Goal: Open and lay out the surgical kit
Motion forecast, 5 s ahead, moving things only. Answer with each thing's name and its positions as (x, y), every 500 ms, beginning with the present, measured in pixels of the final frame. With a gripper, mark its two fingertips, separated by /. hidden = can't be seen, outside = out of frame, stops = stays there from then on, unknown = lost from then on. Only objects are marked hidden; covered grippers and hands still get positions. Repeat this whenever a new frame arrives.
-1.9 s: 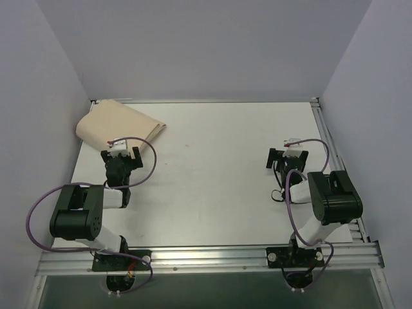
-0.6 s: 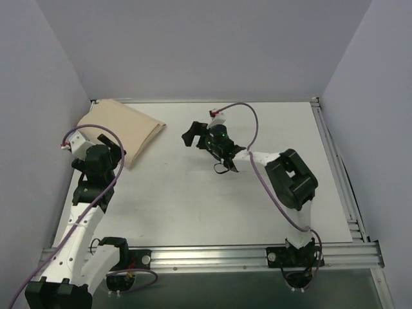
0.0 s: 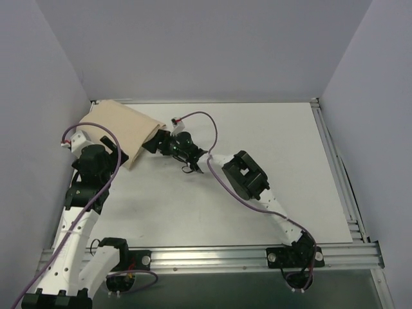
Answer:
beige cloth wrap: (120, 131) (120, 131) (142, 134) (164, 137) (186, 140) (191, 148) (196, 155) stops
robot's left gripper: (103, 164)/(120, 149) (104, 165)/(121, 150) (106, 165)/(123, 150) (126, 161)/(136, 153) (152, 168)/(152, 168) (166, 151)/(166, 151) (168, 155)/(171, 153) (170, 147)/(184, 144) (185, 163)/(197, 164) (188, 170)/(205, 173) (195, 166)/(213, 172)
robot's right gripper: (142, 146)/(156, 146) (137, 139)/(150, 141) (146, 138)/(147, 138) (176, 138)/(177, 139) (209, 151)/(211, 152) (193, 177)/(195, 178) (193, 181)/(209, 180) (218, 167)/(234, 168) (215, 172)/(223, 172) (212, 168)/(214, 168) (204, 160)/(205, 160)

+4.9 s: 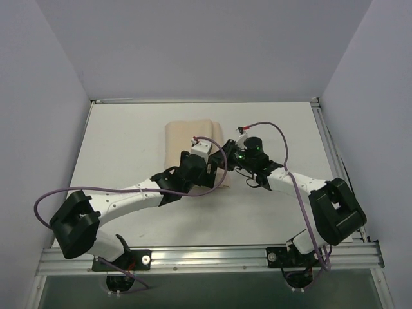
beige cloth wrap: (196, 155) (191, 155) (178, 158) (167, 161) (167, 161) (170, 160) (180, 159) (194, 159) (198, 158) stops
robot's left gripper: (195, 167)/(214, 173) (170, 159)/(170, 159) (110, 180)/(127, 165) (120, 179)/(137, 166) (124, 180)/(140, 167) (128, 180)/(144, 167) (140, 166)/(158, 157) (137, 169)/(156, 161) (138, 173)/(158, 165) (136, 172)/(157, 164) (134, 175)/(154, 170)
robot's right gripper: (205, 159)/(206, 160) (201, 147)/(213, 151) (173, 167)/(185, 162) (159, 177)/(172, 169) (172, 169)/(176, 167) (186, 161)/(188, 160) (266, 146)/(270, 146) (254, 146)/(271, 146) (233, 154)/(247, 153) (230, 155)/(242, 153) (241, 155)/(245, 154)

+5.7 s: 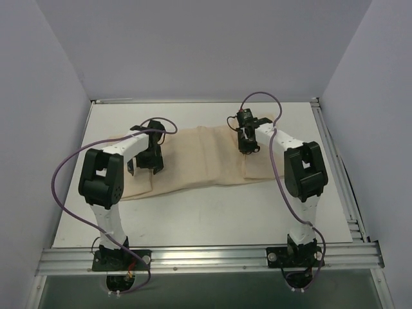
robot's left gripper: (133, 175)/(153, 173) (138, 173)/(142, 173) (100, 165)/(100, 165) (65, 170)/(84, 164) (113, 156)/(113, 156) (123, 165)/(123, 165) (125, 158)/(125, 158) (121, 150)/(125, 148) (128, 139)/(131, 137) (141, 142)/(145, 141) (141, 143)/(145, 141)
robot's right gripper: (243, 152)/(245, 152) (246, 145)/(248, 145) (290, 138)/(292, 139) (316, 145)/(328, 147) (290, 126)/(294, 126) (290, 149)/(292, 150) (295, 152)/(296, 153) (307, 132)/(313, 136) (305, 122)/(316, 130) (313, 114)/(326, 122) (313, 119)/(323, 125)

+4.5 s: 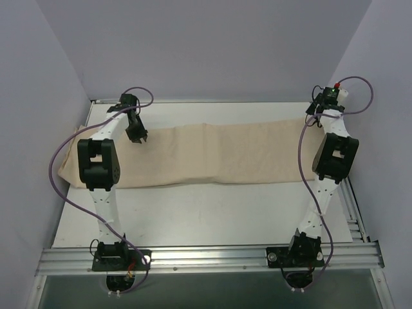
robot's left gripper: (141, 142)/(145, 141) (141, 143)/(145, 141) (140, 143)/(145, 141) (134, 144)/(141, 141) (95, 133)/(108, 126) (89, 129)/(101, 123) (86, 125)/(97, 118) (93, 133)/(102, 126) (95, 132)/(101, 127) (97, 130)/(97, 130) (107, 130)/(107, 130)
robot's right gripper: (313, 114)/(326, 122) (313, 119)/(323, 125) (316, 121)/(318, 122) (318, 119)/(319, 120) (313, 122)/(315, 123) (293, 120)/(294, 121) (288, 120)/(289, 120) (289, 120)/(291, 121) (292, 120)/(293, 121) (291, 120)/(293, 121) (296, 107)/(306, 113)

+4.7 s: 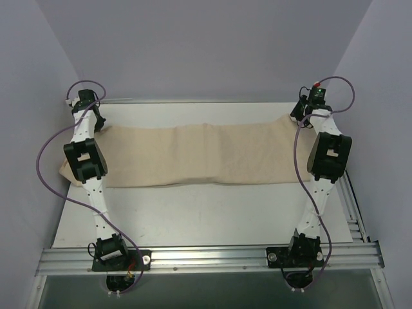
robot's left gripper: (99, 130)/(99, 130) (111, 130)/(111, 130) (115, 128)/(115, 128) (116, 128)/(116, 128) (117, 127)/(117, 127) (117, 127)/(117, 127) (118, 128)/(118, 128) (113, 124)/(113, 124) (110, 134)/(110, 134) (98, 138)/(98, 138) (92, 166)/(92, 166)
robot's right gripper: (292, 115)/(298, 118) (303, 103)/(312, 109) (307, 124)/(311, 127) (315, 124)/(321, 129) (314, 123)/(321, 128) (311, 125)/(315, 128) (314, 127)/(315, 128) (323, 123)/(324, 124) (323, 131)/(325, 132) (327, 130)/(329, 131) (332, 159)/(333, 161)

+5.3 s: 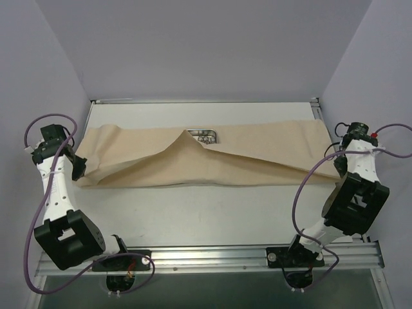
beige cloth wrap: (207, 155) (207, 156) (207, 156) (202, 160) (196, 167) (195, 171) (195, 171) (195, 171) (195, 173) (193, 179) (192, 182)
robot's left gripper: (82, 175)/(82, 175) (87, 165)/(87, 165) (85, 164)/(85, 164) (75, 177)/(76, 176) (63, 198)/(70, 180) (111, 155)/(114, 149) (125, 138)/(125, 138) (134, 151)/(134, 151) (134, 156)/(134, 156) (133, 156)/(133, 156) (127, 147)/(127, 147)
robot's right gripper: (343, 177)/(345, 178) (340, 144)/(342, 145) (351, 140)/(353, 142) (352, 147)/(354, 149) (356, 159)/(364, 169) (313, 126)/(325, 136) (240, 124)/(242, 125) (230, 146)/(231, 146) (230, 168)/(231, 169) (245, 209)/(247, 209) (254, 154)/(256, 155)

